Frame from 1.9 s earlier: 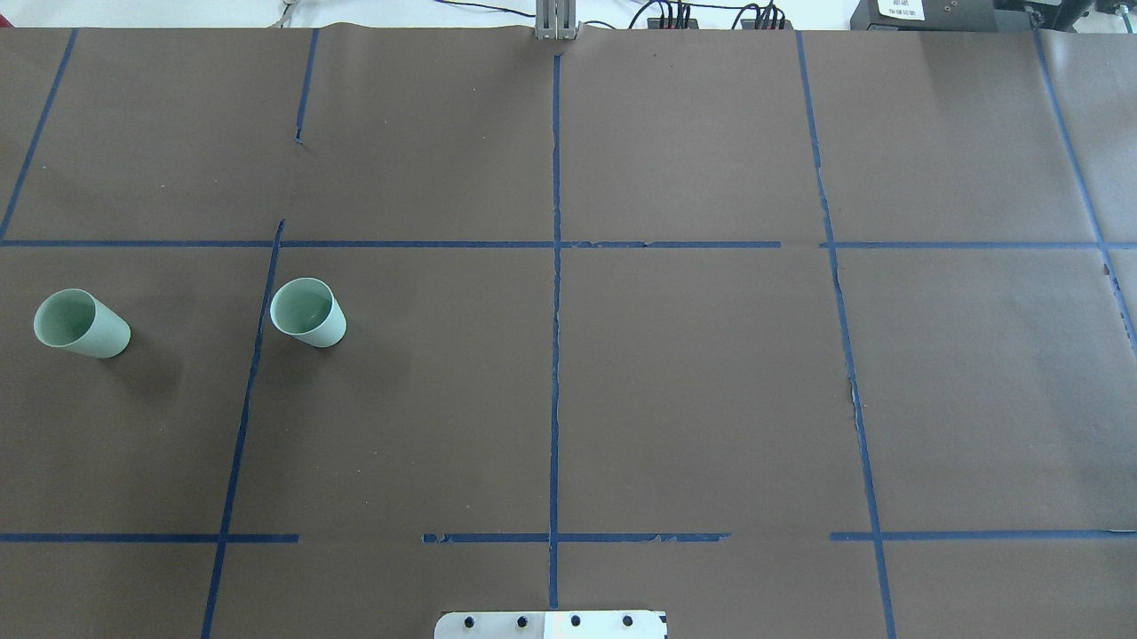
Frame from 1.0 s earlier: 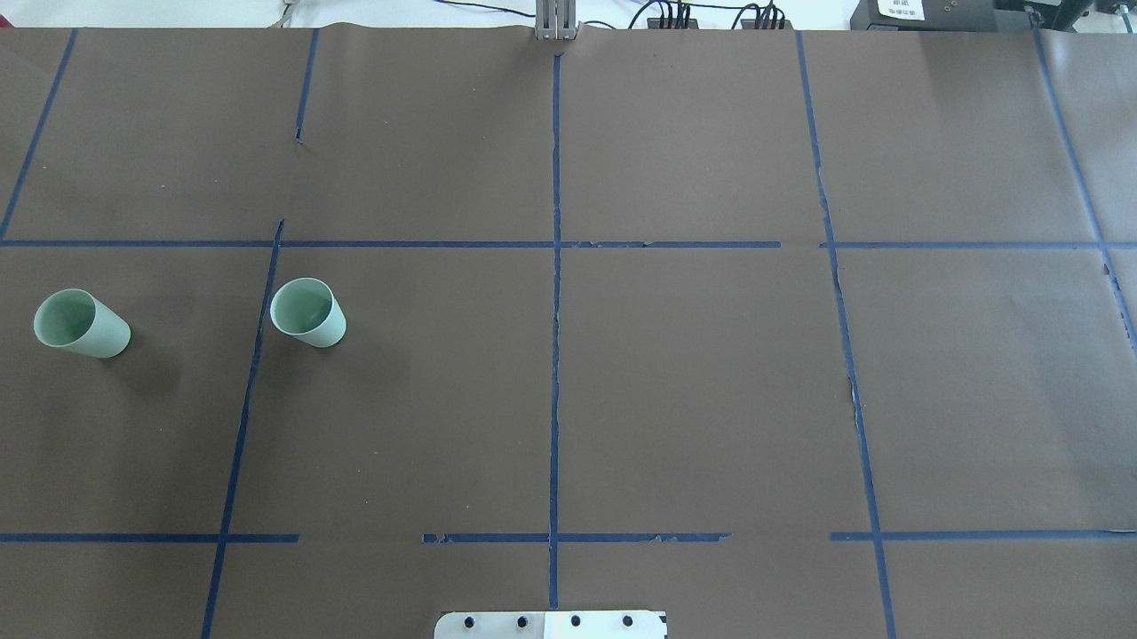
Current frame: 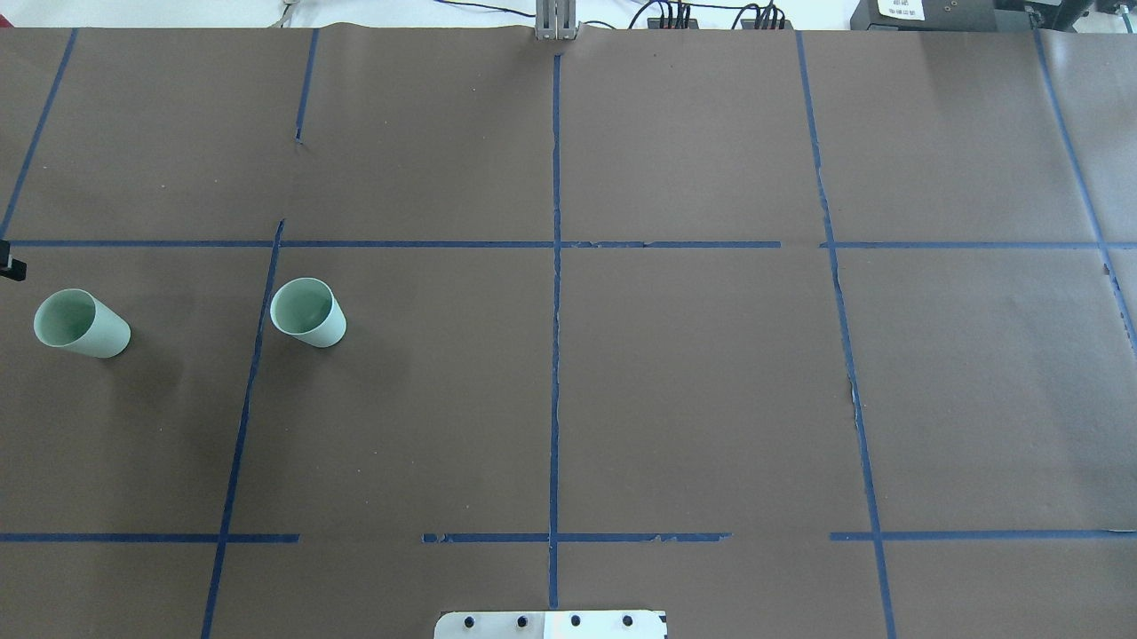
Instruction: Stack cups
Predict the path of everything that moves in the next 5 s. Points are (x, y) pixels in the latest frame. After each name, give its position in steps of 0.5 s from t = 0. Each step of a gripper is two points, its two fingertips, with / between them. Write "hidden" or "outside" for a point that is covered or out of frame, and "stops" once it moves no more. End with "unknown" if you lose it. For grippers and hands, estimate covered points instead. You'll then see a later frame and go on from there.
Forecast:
pale green cup: (82, 323) (82, 323) (82, 323) (82, 323) (126, 292) (172, 260) (223, 260) (277, 271) (287, 281) (284, 285) (294, 297)
robot's left gripper: outside/(22, 272) outside/(57, 299) (1, 328)/(69, 320) (22, 335)/(67, 329) (65, 320)/(67, 320) (120, 272)/(122, 271) (238, 284)/(240, 283) (253, 289)/(255, 288) (260, 302)/(262, 301) (253, 301)/(255, 300) (240, 307)/(265, 294)

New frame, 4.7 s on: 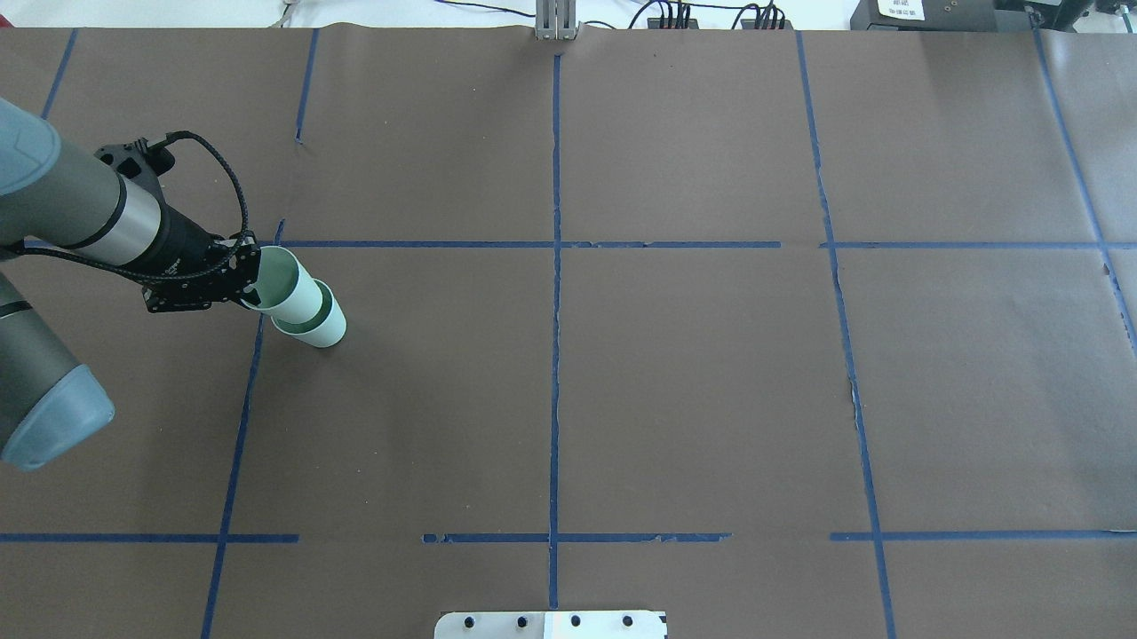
pale green cup: (281, 284) (302, 305) stops
robot's left gripper: (251, 301)/(254, 299) (227, 311)/(275, 286) (118, 263)/(191, 246) outside outside outside outside outside outside outside outside

